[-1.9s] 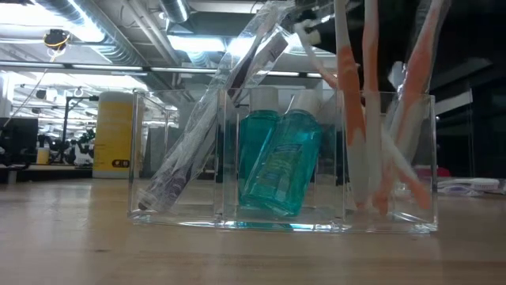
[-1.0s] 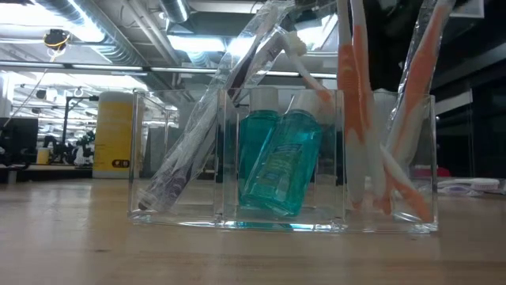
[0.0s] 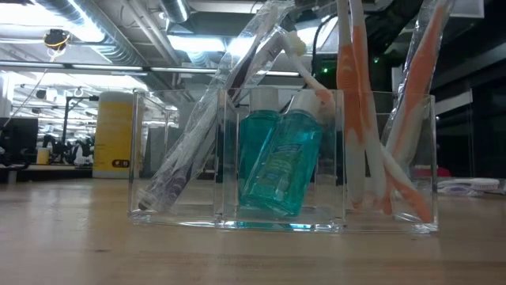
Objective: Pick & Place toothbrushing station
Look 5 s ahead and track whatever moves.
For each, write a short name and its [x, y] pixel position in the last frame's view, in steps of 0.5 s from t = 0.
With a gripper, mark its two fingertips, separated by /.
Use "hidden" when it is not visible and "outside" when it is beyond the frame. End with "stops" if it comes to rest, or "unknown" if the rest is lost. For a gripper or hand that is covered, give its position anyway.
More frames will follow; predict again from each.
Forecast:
wrapped orange toothbrush: [395, 188] [394, 178] [381, 43] [344, 19] [373, 99] [384, 122] stops
wrapped purple toothbrush: [451, 187] [419, 188] [412, 188] [411, 188] [411, 188] [411, 188] [411, 188] [411, 188] [411, 188] [411, 188] [383, 179]
wrapped purple toothbrush: [466, 186] [451, 189] stops
right gripper: [348, 174]/[383, 174] [359, 173]/[377, 174] [386, 42]/[406, 49] [394, 19]/[411, 31] [375, 52]/[405, 67] [371, 22]/[410, 40] [379, 31]/[421, 55] [386, 88]/[426, 95] [397, 158]/[436, 159] [411, 184]/[431, 184] [391, 173]/[407, 173]

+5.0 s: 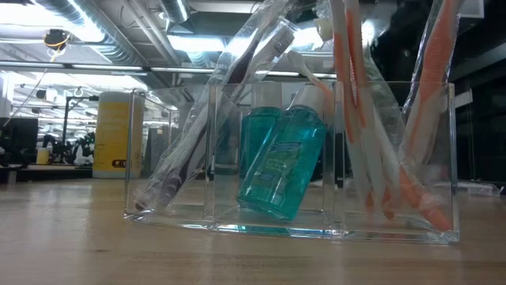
wrapped purple toothbrush: [383, 179] [304, 36] [299, 136] [296, 196] [296, 196] [290, 181] [275, 144] [260, 106] hidden hidden hidden
left gripper: outside outside outside [191, 77]/[212, 79] [228, 144]/[258, 139] [245, 171]/[270, 169] [234, 143]/[255, 140] [224, 115]/[239, 110] [202, 48]/[215, 42] [188, 18]/[199, 13] outside
right gripper: [391, 173]/[407, 173] [304, 12]/[324, 9] outside outside outside outside outside outside outside outside outside

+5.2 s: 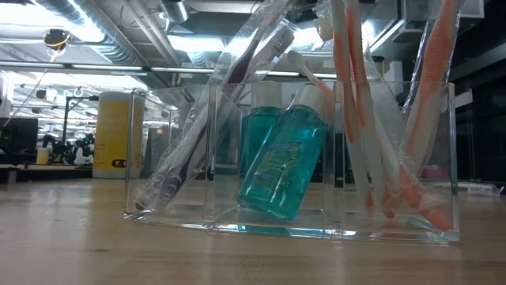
wrapped purple toothbrush: hidden hidden hidden hidden [181, 29] [191, 57] [189, 76] [196, 78] [201, 79] stops
left gripper: outside outside [166, 27]/[179, 24] outside outside outside outside outside outside outside [157, 66]/[172, 60]

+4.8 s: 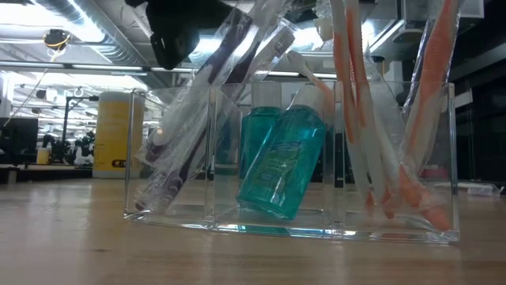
wrapped purple toothbrush: [201, 81] [200, 87] [198, 92] stops
wrapped purple toothbrush: [451, 189] [451, 189] [451, 189] [451, 189] [451, 189] [451, 189] [451, 189] [441, 181] [395, 137] [349, 94] hidden
left gripper: [164, 68]/[177, 63] [147, 64]/[165, 55] [151, 61]/[173, 49] [244, 66]/[262, 51] outside outside outside outside outside outside outside
right gripper: outside outside outside outside outside outside outside [397, 173]/[427, 174] [364, 130]/[387, 131] [331, 86]/[348, 89] outside

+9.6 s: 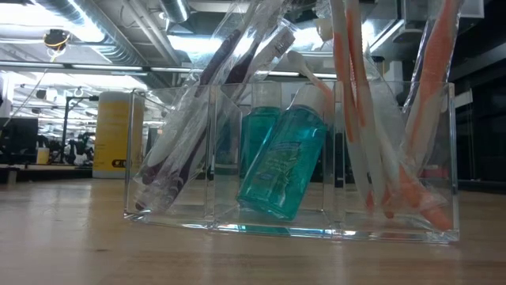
orange and white toothbrush: [365, 107] [365, 107] [365, 107] [365, 107] [365, 107] [365, 107] [365, 107] [365, 107] [371, 106] [376, 105] [376, 105]
wrapped orange toothbrush: [384, 123] [384, 123] [384, 123] [384, 123] [384, 123] [384, 123] [384, 123] [384, 123] [390, 123] [395, 123] [395, 123]
wrapped purple toothbrush: [198, 92] [198, 92] [198, 92] [198, 92] [198, 92] [198, 92] [201, 92] [206, 93] [210, 91] stops
wrapped purple toothbrush: hidden hidden hidden hidden hidden hidden hidden [171, 75] [169, 85] [173, 99] [179, 109]
left gripper: outside outside outside outside [164, 9]/[176, 9] outside outside [170, 16]/[186, 24] [168, 18]/[187, 26] outside outside

